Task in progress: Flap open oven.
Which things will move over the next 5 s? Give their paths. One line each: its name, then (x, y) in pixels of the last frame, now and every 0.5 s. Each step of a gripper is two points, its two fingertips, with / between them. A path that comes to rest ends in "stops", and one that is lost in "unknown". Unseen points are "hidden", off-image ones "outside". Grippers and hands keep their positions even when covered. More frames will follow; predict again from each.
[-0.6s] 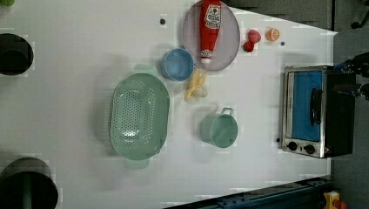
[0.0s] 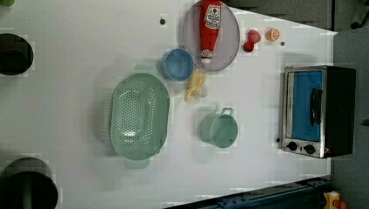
blue oven door with black handle: (307, 106) (307, 106) (307, 106) (307, 106) (307, 106) (307, 106) (307, 106) (307, 106) (303, 106) (293, 106) (283, 106)
black robot gripper: (362, 124)/(363, 122) (347, 129)/(348, 126) (333, 132)/(335, 129) (334, 118)/(335, 115) (330, 111)/(330, 109) (324, 111)/(324, 109) (320, 111)/(320, 108) (317, 109)/(317, 106) (308, 109)/(308, 106) (287, 109)/(287, 106) (270, 109)/(270, 106)

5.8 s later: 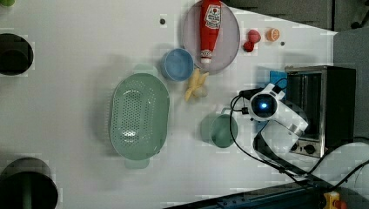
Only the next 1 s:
black robot gripper: (258, 110)/(258, 107) (284, 100)/(284, 95) (303, 93)/(304, 87)

